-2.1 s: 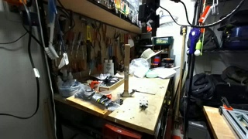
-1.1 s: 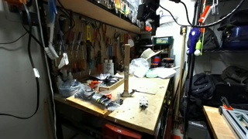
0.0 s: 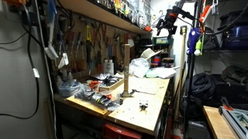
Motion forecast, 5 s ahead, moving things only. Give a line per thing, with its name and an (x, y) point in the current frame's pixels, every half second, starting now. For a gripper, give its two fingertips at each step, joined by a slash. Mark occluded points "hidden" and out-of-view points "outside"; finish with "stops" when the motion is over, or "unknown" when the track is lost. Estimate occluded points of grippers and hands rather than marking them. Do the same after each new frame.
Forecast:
gripper: (167, 40)/(158, 37) (170, 49)/(161, 47) (175, 56)/(165, 55) (174, 55)/(164, 54) (175, 57)/(165, 56) (179, 62)/(170, 62) (182, 64)/(173, 65) (180, 68)/(172, 69) (177, 71)/(171, 72) (174, 72)/(173, 72) (175, 70)/(175, 70)

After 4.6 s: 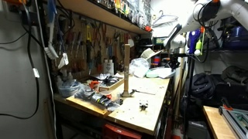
white dustpan with blue edge: (164, 72) (168, 71) (173, 70) (176, 70) (180, 71) (183, 72) (181, 72) (178, 71) (169, 68) (162, 70) (157, 73)
gripper: (174, 72)/(173, 72) (177, 69)/(176, 69) (183, 67)/(182, 67) (187, 66)/(186, 66) (190, 66)/(189, 66) (193, 66)/(192, 66) (191, 65)/(191, 65) (187, 64)/(187, 63) (178, 61)/(178, 61) (170, 64)/(169, 64) (168, 67)/(167, 67)

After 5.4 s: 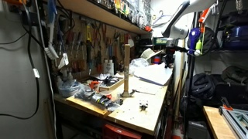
white dustpan with blue edge: (155, 74) (154, 75) (154, 76) (154, 77) (155, 77) (154, 77) (153, 78) (151, 79) (150, 79) (149, 79) (148, 80)
gripper: (167, 68)/(166, 68) (166, 70)/(165, 70) (165, 70)/(164, 70) (165, 70)/(165, 71) (165, 71)/(165, 71) (165, 71)/(164, 71) (164, 72)/(163, 72) (162, 74)/(162, 74) (160, 74)/(160, 74) stops

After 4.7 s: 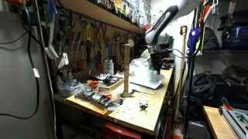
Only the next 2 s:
gripper: (159, 74)/(159, 75) (159, 75)/(157, 76) (159, 69)/(153, 72) (165, 59)/(158, 60) (166, 57)/(160, 58)

